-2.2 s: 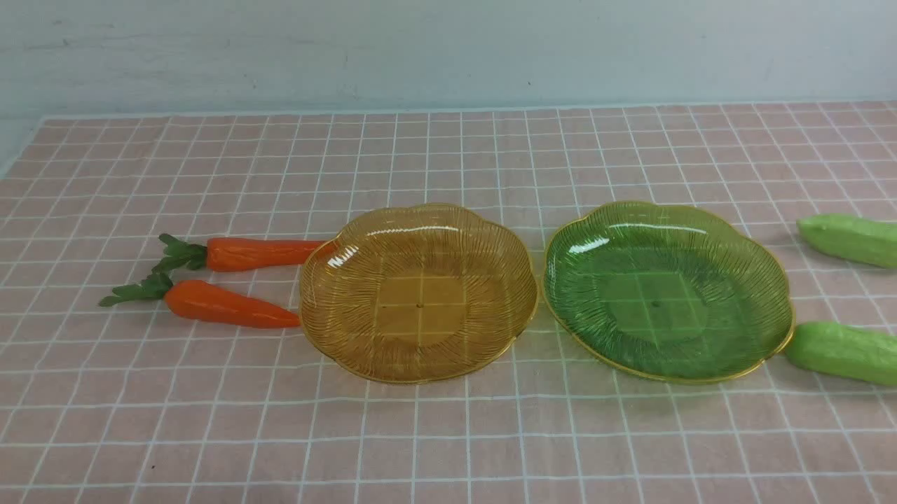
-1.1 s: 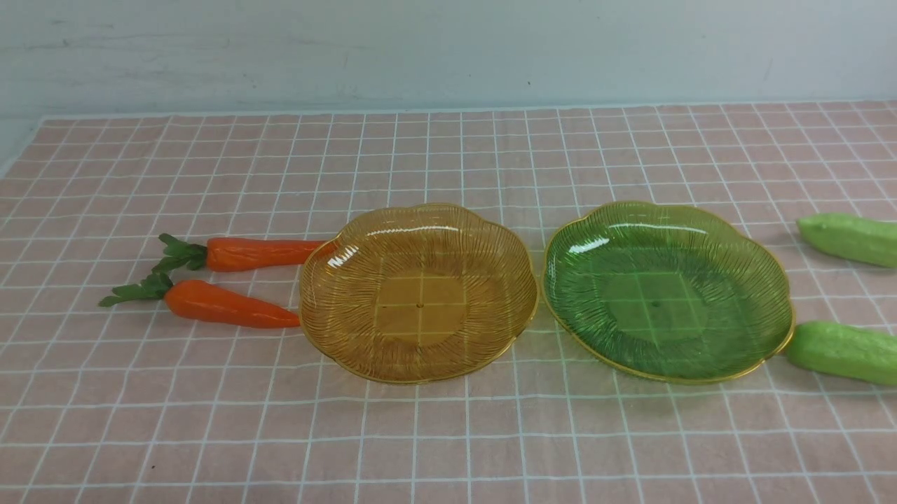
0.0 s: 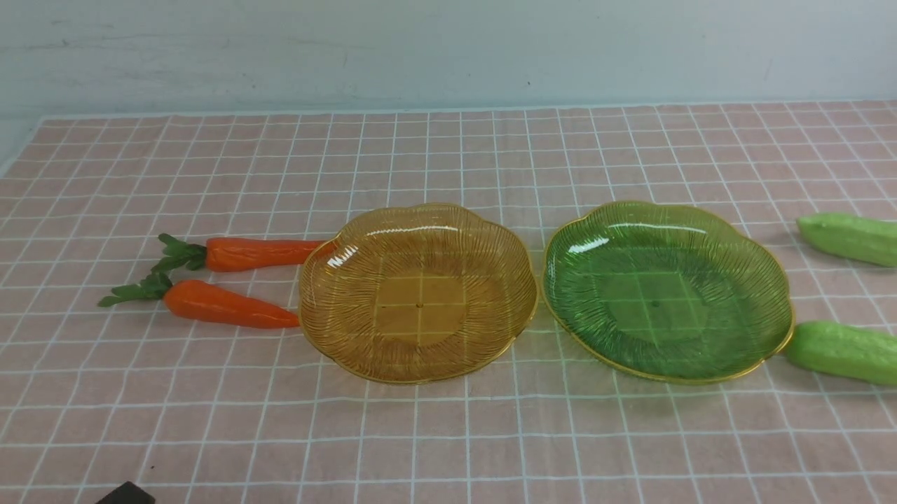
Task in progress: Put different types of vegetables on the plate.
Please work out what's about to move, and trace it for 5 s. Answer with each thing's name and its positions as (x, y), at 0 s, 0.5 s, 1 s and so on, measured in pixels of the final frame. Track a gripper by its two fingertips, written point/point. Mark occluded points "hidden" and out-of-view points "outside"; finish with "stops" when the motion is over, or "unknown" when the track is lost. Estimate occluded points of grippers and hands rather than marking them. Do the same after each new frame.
green cucumber: (848, 351) (848, 351) (848, 351) (848, 351) (805, 315) (735, 256) (706, 255) (689, 270) (671, 284) stops
green cucumber: (854, 239) (854, 239) (854, 239) (854, 239) (854, 239) (854, 239) (855, 240) (856, 240) (858, 241) (801, 246) (702, 252)
left gripper: outside outside outside outside outside (216, 503)/(216, 494) (216, 501)/(215, 490) (216, 500)/(214, 484) (216, 498)/(213, 479) (215, 495)/(211, 473) (213, 489)/(209, 463)
right gripper: outside outside (866, 345)/(842, 312) (856, 375)/(824, 334) (808, 349)/(804, 315) (730, 287)/(772, 262) (746, 274)/(792, 249) (784, 273)/(827, 245) (823, 272)/(861, 241) (780, 262)/(827, 238) (702, 246)/(762, 238)

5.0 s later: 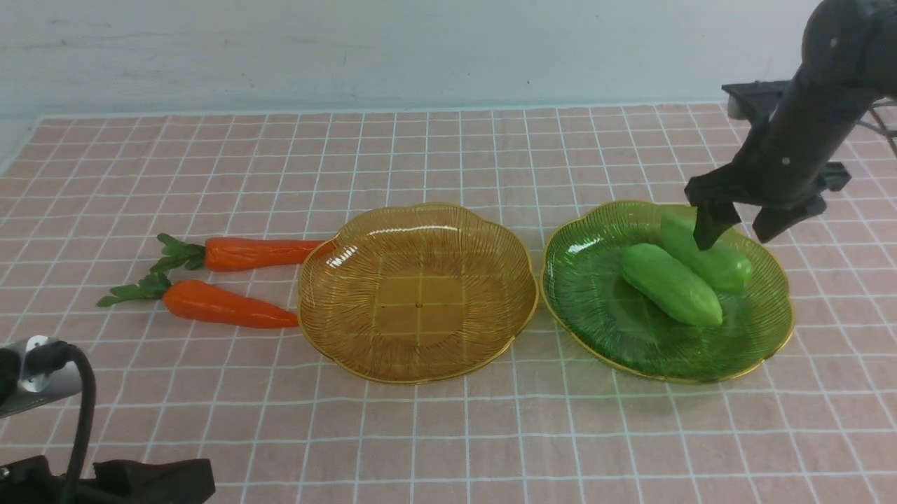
orange carrot: (213, 301) (213, 301) (213, 301) (213, 295) (213, 285) (213, 276) (291, 251) (341, 288) stops
orange carrot: (241, 253) (241, 253) (241, 253) (242, 252) (244, 250) (245, 248) hidden (256, 225) (256, 225) (258, 224) (263, 221)
left gripper: (213, 489)/(209, 463) (217, 431)/(231, 392) (220, 373)/(253, 320) (214, 340)/(255, 285) (202, 322)/(242, 276) (189, 305)/(230, 266) (272, 268)/(312, 237) (266, 260)/(305, 219) (214, 222)/(241, 193) (216, 215)/(244, 193) (244, 234)/(287, 193)
right gripper: (702, 246)/(762, 238) (699, 315)/(729, 300) (695, 384)/(696, 363) (693, 412)/(682, 388) (693, 412)/(682, 389) (692, 413)/(681, 389) (692, 413)/(681, 389) (692, 413)/(681, 389) (688, 409)/(677, 386) (683, 404)/(672, 379) (681, 400)/(670, 375)

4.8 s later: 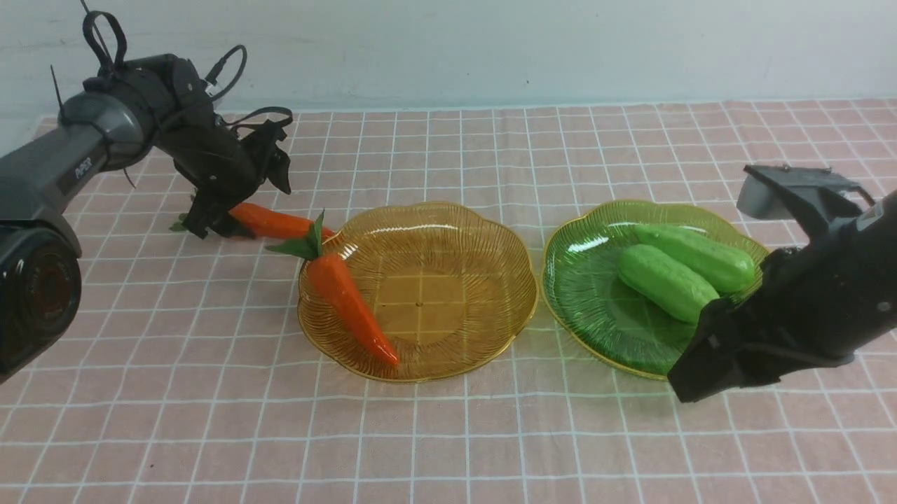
orange carrot: (261, 221) (266, 220) (230, 197) (272, 106) (387, 251) (399, 295) stops
left gripper: (238, 231)/(287, 189) (252, 239)/(287, 199) (213, 204)/(242, 188) (256, 100)/(288, 88) (366, 230)/(406, 225) (362, 239)/(417, 234) (366, 213)/(401, 210) (351, 155)/(362, 150) (276, 108)/(289, 95) (119, 232)/(130, 204) (37, 383)/(35, 353)
right gripper: (681, 400)/(670, 375) (681, 400)/(670, 375) (681, 400)/(670, 375) (692, 401)/(681, 377) (748, 360)/(736, 337) (835, 328)/(823, 300) outside outside outside outside outside

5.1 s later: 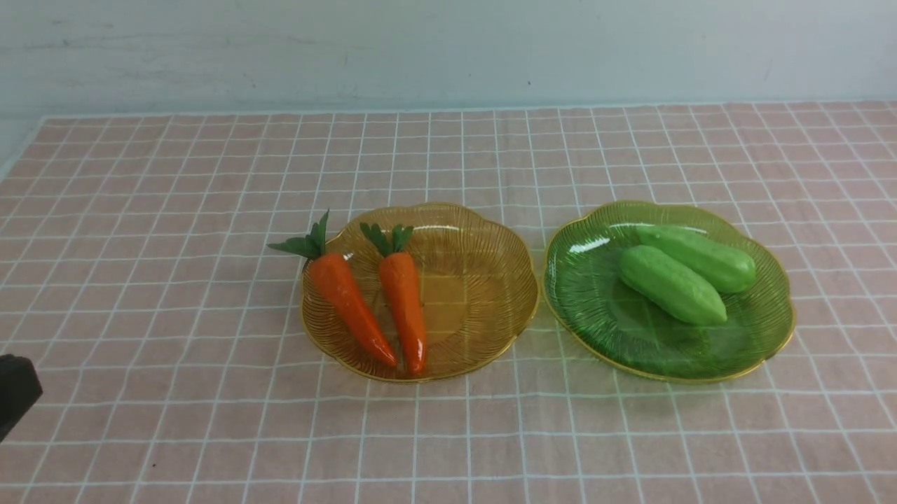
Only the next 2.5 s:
left gripper: (38, 396)/(34, 367) (80, 459)/(73, 436) (112, 496)/(106, 479) outside outside outside

